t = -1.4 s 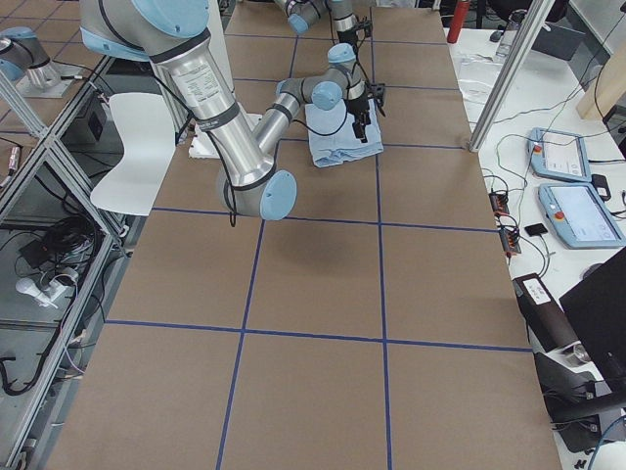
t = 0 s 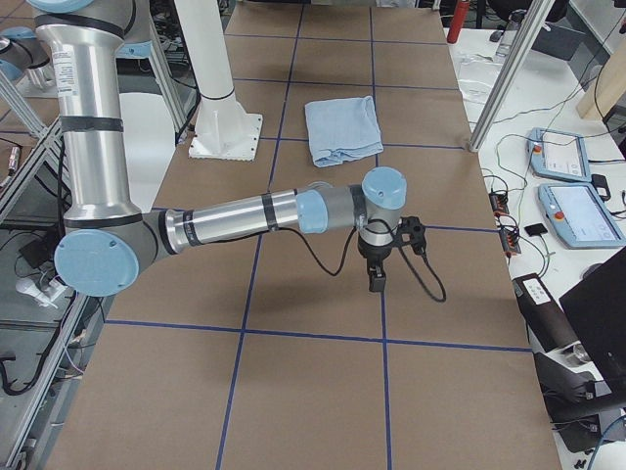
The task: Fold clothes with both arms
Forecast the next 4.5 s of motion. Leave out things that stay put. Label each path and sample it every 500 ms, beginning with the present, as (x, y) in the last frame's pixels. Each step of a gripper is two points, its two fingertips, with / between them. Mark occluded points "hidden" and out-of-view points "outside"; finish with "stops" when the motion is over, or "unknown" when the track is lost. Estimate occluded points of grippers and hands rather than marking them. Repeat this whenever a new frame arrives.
robot's right gripper: (367, 259)/(373, 289) (347, 280)/(350, 312) (342, 284)/(344, 317) (337, 287)/(338, 320) (335, 288)/(336, 320) (336, 287)/(338, 319) stops

